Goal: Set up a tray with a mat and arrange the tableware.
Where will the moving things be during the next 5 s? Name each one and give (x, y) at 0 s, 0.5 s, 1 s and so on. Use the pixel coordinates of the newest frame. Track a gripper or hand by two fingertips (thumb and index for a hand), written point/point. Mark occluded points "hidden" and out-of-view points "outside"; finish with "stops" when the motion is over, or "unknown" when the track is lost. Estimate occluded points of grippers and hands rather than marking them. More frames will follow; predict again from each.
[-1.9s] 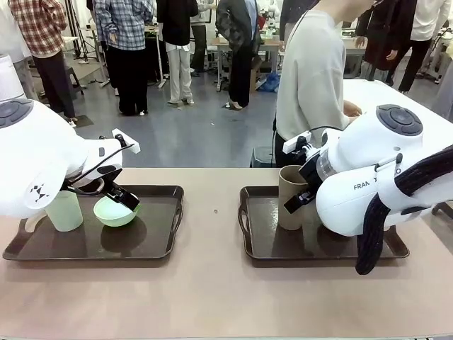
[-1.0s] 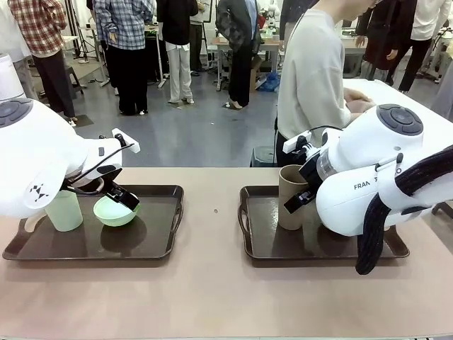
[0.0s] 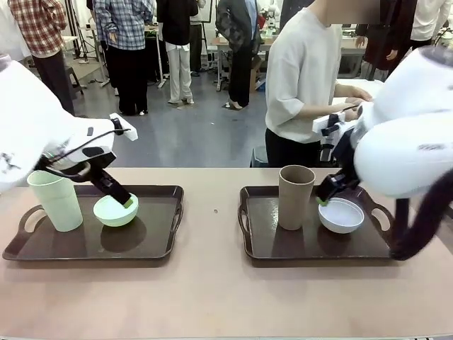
pale pink cloth mat: (356, 107) (348, 112) (318, 122) (294, 132) (302, 147) (306, 149) (306, 149) (302, 149) (288, 144) (274, 144) (272, 146)
hand on the left: (356, 105)/(360, 111) (343, 111)/(348, 117) (305, 115)/(304, 125) (276, 123)/(270, 132) (282, 135)/(273, 142) (288, 139)/(278, 146) (288, 139)/(278, 146) (282, 137)/(273, 144) (270, 129)/(261, 137) (266, 121)/(258, 131) (279, 120)/(274, 129)
hand on the right: (362, 96)/(372, 100) (349, 98)/(356, 103) (319, 106)/(327, 108) (309, 117)/(317, 120) (323, 134)/(332, 138) (331, 138)/(338, 142) (332, 138)/(340, 142) (327, 138)/(335, 142) (312, 135)/(320, 140) (302, 136)/(306, 141) (300, 129)/(300, 139)
robot's left gripper: (129, 204)/(107, 187) (78, 210)/(54, 191) (77, 211)/(52, 192) (44, 189)/(31, 187) outside outside outside stops
robot's right gripper: (349, 188)/(321, 202) (392, 214)/(358, 233) (391, 215)/(358, 234) (428, 221)/(401, 219) outside outside outside stops

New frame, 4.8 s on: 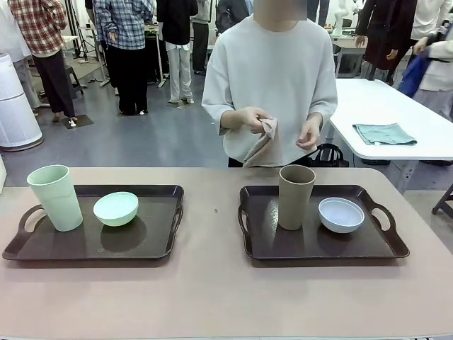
pale pink cloth mat: (265, 147) (283, 145) (288, 144) (294, 144) (298, 143) (297, 143) (296, 144) (298, 148) (286, 141) (272, 135) (281, 127)
hand on the left: (270, 118)/(265, 129) (292, 124)/(287, 130) (294, 121)/(291, 129) (296, 117)/(294, 129) (297, 115)/(295, 128) (293, 118)/(290, 130) (286, 122)/(284, 130) (262, 120)/(259, 127) (257, 102)/(254, 109) (278, 93)/(274, 100) (286, 96)/(280, 102)
hand on the right: (301, 140)/(299, 145) (298, 114)/(302, 130) (299, 114)/(305, 126) (300, 115)/(308, 123) (300, 115)/(309, 121) (296, 117)/(305, 125) (304, 118)/(312, 126) (332, 125)/(341, 129) (338, 128)/(345, 132) (315, 119)/(319, 124) (297, 93)/(297, 99)
robot's left gripper: outside outside (34, 184)/(35, 174) (109, 195)/(112, 173) (129, 193)/(130, 171) (130, 192)/(132, 169) (200, 180)/(203, 155) (252, 188)/(252, 165) (251, 195)/(250, 174) (257, 212)/(257, 192) (260, 206)/(260, 186)
robot's right gripper: outside outside outside/(435, 187) (425, 212)/(389, 199) (412, 215)/(376, 201) (413, 213)/(377, 200) (398, 202)/(364, 192) (386, 211)/(353, 204) (385, 211)/(352, 204) (381, 210)/(348, 204) (380, 216)/(348, 212)

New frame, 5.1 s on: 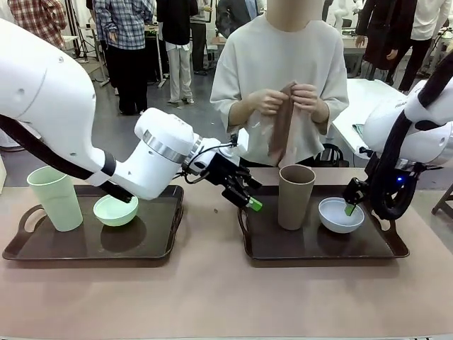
tall brown cup: (295, 198) (295, 198) (295, 198) (295, 197) (297, 197) (301, 197) (301, 197) (297, 193) (296, 181) (294, 167) (293, 153)
small white bowl: (341, 215) (341, 215) (341, 215) (341, 215) (341, 215) (341, 215) (340, 215) (339, 218) (343, 204) (349, 185) (354, 167)
pale pink cloth mat: (283, 126) (292, 133) (278, 133) (283, 136) (287, 135) (294, 140) (299, 123) (300, 94) (304, 114) (309, 146) (315, 179)
hand on the left: (288, 97)/(282, 103) (283, 99)/(279, 105) (282, 94)/(273, 102) (289, 95)/(281, 102) (276, 101)/(274, 107) (254, 108)/(248, 115) (239, 91)/(238, 98) (239, 41)/(238, 45) (240, 73)/(239, 78) (242, 125)/(239, 132) (244, 178)/(240, 187)
hand on the right: (293, 88)/(292, 93) (307, 103)/(306, 109) (293, 98)/(289, 105) (297, 98)/(294, 105) (308, 103)/(307, 110) (333, 110)/(343, 112) (365, 86)/(361, 93) (369, 38)/(365, 45) (376, 70)/(373, 78) (383, 122)/(383, 131) (390, 174)/(392, 183)
robot's left gripper: (261, 208)/(262, 189) (273, 211)/(272, 191) (284, 213)/(281, 192) (285, 215)/(282, 194) (299, 224)/(296, 201) (306, 215)/(304, 204) (307, 211)/(306, 207) (303, 212)/(300, 199) (296, 190)/(288, 173) (302, 173)/(292, 152) (301, 175)/(290, 155)
robot's right gripper: (379, 218)/(348, 214) (377, 222)/(346, 218) (374, 220)/(343, 217) (371, 217)/(341, 214) (371, 217)/(340, 213) (359, 221)/(352, 220) (359, 220)/(351, 220) (355, 220)/(354, 220) (356, 198)/(355, 198) (372, 170)/(370, 170) (373, 168)/(372, 167)

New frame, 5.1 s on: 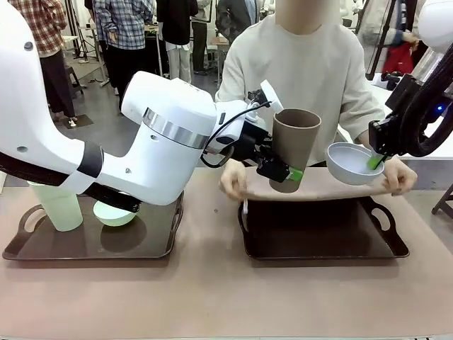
tall brown cup: (293, 150) (294, 149) (294, 149) (294, 149) (293, 153) (293, 163) (292, 173) (292, 180) (293, 187) (292, 195) (293, 196)
small white bowl: (355, 164) (355, 164) (355, 164) (355, 164) (356, 169) (357, 183) (359, 197) (358, 200) (358, 205) (354, 211) (349, 213)
pale pink cloth mat: (316, 186) (323, 225) (327, 234) stops
hand on the left: (244, 188)/(240, 198) (265, 214)/(255, 246) (251, 190)/(243, 208) (244, 172)/(237, 180) (242, 160)/(236, 164) outside outside outside outside outside (348, 151)/(345, 157)
hand on the right: (391, 184)/(394, 194) (402, 220)/(425, 244) (378, 188)/(382, 201) (350, 169)/(353, 178) (327, 157)/(330, 166) (324, 163)/(328, 171) (321, 169)/(326, 175) (314, 162)/(321, 169) (311, 152)/(319, 159) (323, 130)/(332, 134) (339, 117)/(349, 117)
robot's left gripper: (301, 176)/(291, 155) (301, 175)/(291, 154) (301, 175)/(291, 154) (301, 175)/(291, 154) (301, 175)/(291, 154) (301, 176)/(291, 155) (299, 195)/(290, 175) (303, 208)/(296, 188) (300, 211)/(293, 190) (299, 218)/(292, 199) (299, 219)/(294, 198)
robot's right gripper: (373, 168)/(372, 167) (373, 168)/(372, 168) (373, 168)/(372, 168) (373, 168)/(372, 168) (373, 168)/(372, 168) (374, 176)/(372, 176) (377, 199)/(375, 198) (376, 206)/(375, 206) (375, 207)/(374, 207) (371, 214)/(369, 214) (364, 217)/(362, 217)

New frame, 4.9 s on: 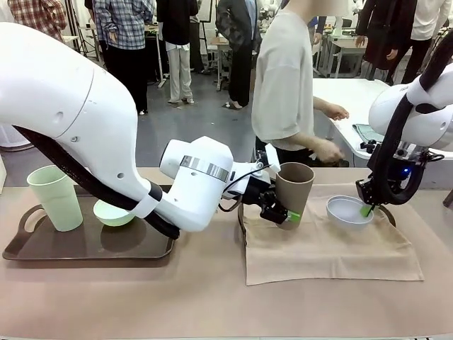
teal cloth mat: (384, 135) hidden hidden hidden hidden (352, 123) (336, 130) (298, 131) (249, 130) (207, 127) (165, 132)
hand on the left: (342, 155)/(338, 161) (370, 133)/(374, 140) (382, 132)/(384, 140) outside (386, 130)/(389, 139) (356, 123)/(361, 133) (328, 123)/(329, 134) (286, 121)/(283, 131) (236, 116)/(229, 125) (200, 112)/(191, 118) (175, 107)/(168, 115)
hand on the right: (338, 117)/(348, 117) (345, 119)/(352, 118) outside outside (365, 118)/(374, 120) (343, 113)/(355, 115) (333, 116)/(342, 118) (302, 118)/(310, 121) (257, 118)/(266, 123) (222, 119)/(228, 126) (174, 126)/(176, 134)
robot's left gripper: (299, 219)/(293, 198) (298, 220)/(293, 199) (299, 220)/(293, 200) (297, 222)/(291, 200) (293, 225)/(285, 204) (275, 228)/(267, 207) (211, 233)/(199, 211) (174, 187)/(149, 168) (173, 185)/(146, 169) stops
robot's right gripper: (365, 216)/(364, 216) (361, 219)/(360, 219) (363, 220)/(361, 219) (367, 220)/(357, 219) (377, 213)/(355, 211) (388, 205)/(361, 201) (400, 193)/(370, 191) (404, 192)/(374, 192) (406, 195)/(376, 196) stops

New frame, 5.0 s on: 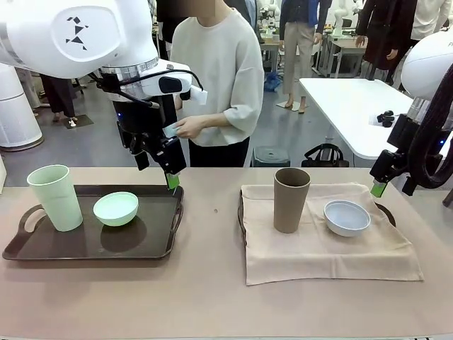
teal cloth mat: (165, 132) (143, 139) (131, 145) (123, 149) (120, 148) (107, 152) (106, 153) (120, 149) (122, 146) (114, 140) (137, 144)
hand on the left: (175, 107)/(168, 115) (147, 118)/(141, 126) (124, 129)/(115, 135) (107, 136)/(96, 140) (103, 134)/(90, 138) (89, 137)/(75, 142) (88, 138)/(74, 143) (102, 136)/(88, 140) (105, 130)/(90, 133) (103, 112)/(88, 115) (130, 111)/(125, 120)
hand on the right: (174, 126)/(176, 134) (158, 134)/(161, 143) (152, 137)/(157, 145) (151, 138)/(156, 145) (151, 137)/(155, 145) (139, 141)/(144, 148) (138, 143)/(143, 150) (149, 137)/(155, 144) (155, 138)/(159, 145) (150, 134)/(149, 144) (137, 113)/(139, 131)
robot's left gripper: (173, 186)/(146, 170) (107, 196)/(78, 189) (30, 156)/(1, 169) (3, 153)/outside outside outside outside outside outside outside outside
robot's right gripper: (406, 195)/(376, 196) (425, 187)/(393, 185) outside/(436, 172) outside/(439, 166) outside outside outside outside outside outside outside

